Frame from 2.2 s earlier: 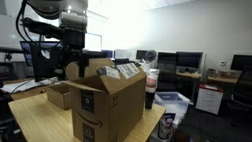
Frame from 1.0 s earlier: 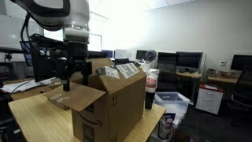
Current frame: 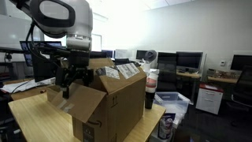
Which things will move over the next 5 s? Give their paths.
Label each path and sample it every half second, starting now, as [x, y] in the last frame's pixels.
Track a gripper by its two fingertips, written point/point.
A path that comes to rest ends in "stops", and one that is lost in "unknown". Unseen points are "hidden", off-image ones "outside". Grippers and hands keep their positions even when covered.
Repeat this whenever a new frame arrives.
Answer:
large Amazon cardboard box: [108, 102] [108, 102] [108, 102] [108, 101] [108, 97] [108, 93] [106, 91] [99, 89] [97, 82] [95, 75] [94, 70]
gripper: [67, 98]/[85, 93] [69, 101]/[83, 97] [75, 101]/[80, 99] [79, 100]/[80, 99] [82, 92]/[83, 92] [83, 86]/[84, 86] [82, 84]/[84, 83] [80, 76]/[81, 76] [80, 72]/[81, 72] [82, 62]/[83, 62] [86, 51]/[87, 51]

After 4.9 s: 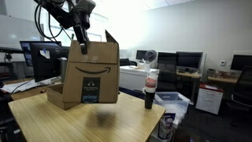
large Amazon cardboard box: [93, 71] [97, 67] [101, 63] [101, 63] [99, 64] [97, 67] [95, 69] [93, 71] [91, 72] [90, 73] [89, 73]
gripper: [85, 53]/[86, 54] [91, 45]/[91, 45] [96, 40]/[96, 41] [98, 36]/[98, 37] [98, 35]/[97, 36] [96, 38]/[96, 39] [93, 41]/[93, 42] [93, 42]/[92, 43] [91, 41]/[91, 42] [89, 41]/[89, 42] [88, 40]/[88, 42]

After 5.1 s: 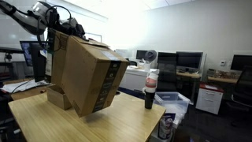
large Amazon cardboard box: [89, 73] [87, 75] [88, 73] [88, 71] [87, 70] [86, 69] [85, 69] [86, 68] [86, 67] stops
gripper: [88, 41]/[88, 42] [87, 43]/[86, 44] [87, 42]/[87, 43] [87, 40]/[87, 41] [85, 38]/[85, 39] [84, 37]/[84, 39] [83, 38]/[82, 39] stops

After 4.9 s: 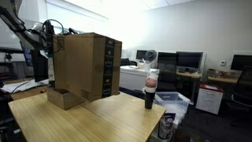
large Amazon cardboard box: [86, 65] [86, 65] [86, 64] [87, 63] [87, 62] [85, 61] [86, 60] [86, 59] [87, 58] [87, 58] [85, 57]
gripper: [82, 36]/[82, 37] [81, 36]/[82, 38] [81, 37]/[82, 38] [82, 36]/[82, 38] [81, 35]/[81, 36] [80, 35]/[80, 36] [79, 34]/[80, 35] [79, 34]/[79, 35] [78, 34]/[79, 35] [78, 34]/[79, 35] [76, 33]/[76, 34]

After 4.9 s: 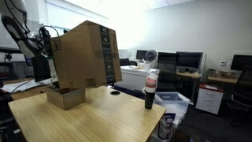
large Amazon cardboard box: [85, 57] [83, 56] [82, 54] [81, 53] [81, 52] [81, 51] [80, 51] stops
gripper: [77, 34]/[77, 35] [74, 33]/[74, 34] [72, 32]/[73, 33] [71, 31]/[71, 32] [70, 30]/[71, 31] [69, 30]/[70, 31] [69, 30]/[69, 31] stops

